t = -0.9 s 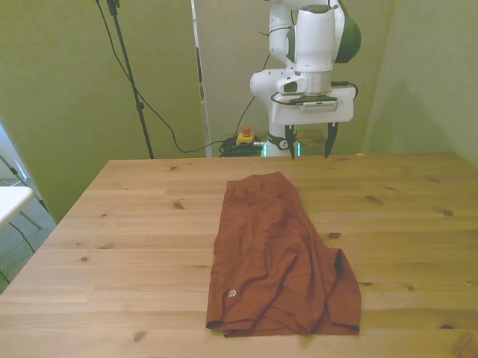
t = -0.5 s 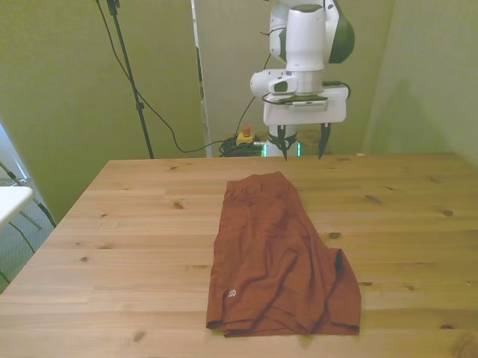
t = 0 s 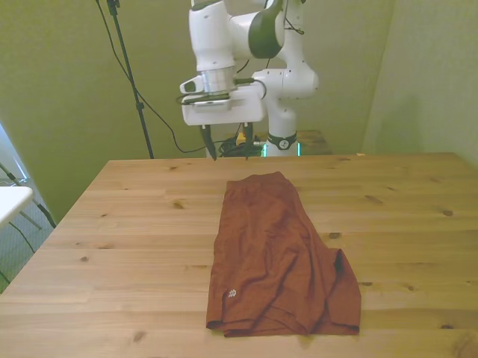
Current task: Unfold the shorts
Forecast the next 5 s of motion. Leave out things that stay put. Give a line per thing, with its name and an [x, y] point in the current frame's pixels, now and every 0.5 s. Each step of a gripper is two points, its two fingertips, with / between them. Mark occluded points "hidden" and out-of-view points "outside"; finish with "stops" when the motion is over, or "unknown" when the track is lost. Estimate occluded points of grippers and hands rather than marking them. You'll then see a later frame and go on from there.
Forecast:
rust-red shorts: [276, 264] [276, 264] [276, 264] [276, 264] [276, 264] [276, 264] [277, 263] [278, 261] [281, 258] [288, 254] [289, 254]
gripper: [217, 156]/[246, 156] [204, 173]/[230, 169] [214, 182]/[237, 172] [221, 185]/[244, 174] [225, 188]/[248, 176] [229, 186]/[242, 179] [233, 182]/[236, 181] [250, 167]/[250, 167] [297, 157]/[297, 157] [340, 161]/[340, 161] [347, 170]/[355, 165]

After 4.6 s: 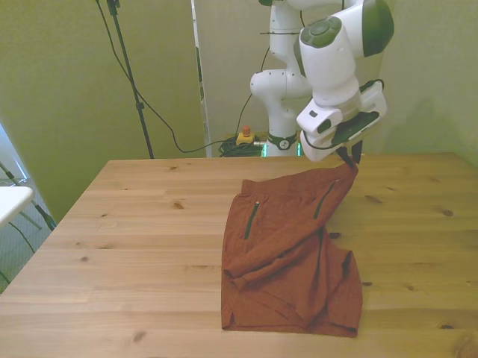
rust-red shorts: [289, 254] [289, 255] [289, 256] [289, 257] [289, 257] [289, 257] [289, 257] [293, 257] [300, 257] [321, 263] [328, 266]
gripper: [348, 162]/[348, 162] [334, 177]/[347, 170] [230, 213]/[263, 210] [225, 249]/[257, 261] [225, 259]/[256, 272] [231, 263]/[250, 271] [237, 265]/[242, 267] [285, 258]/[285, 258] [369, 258]/[369, 258] [447, 268]/[447, 268] [468, 272]/[468, 272]

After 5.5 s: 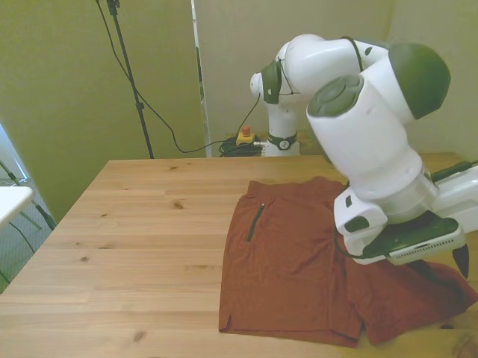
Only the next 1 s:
gripper: [440, 276]/[457, 271] [346, 247]/[388, 246] [302, 210]/[350, 206]

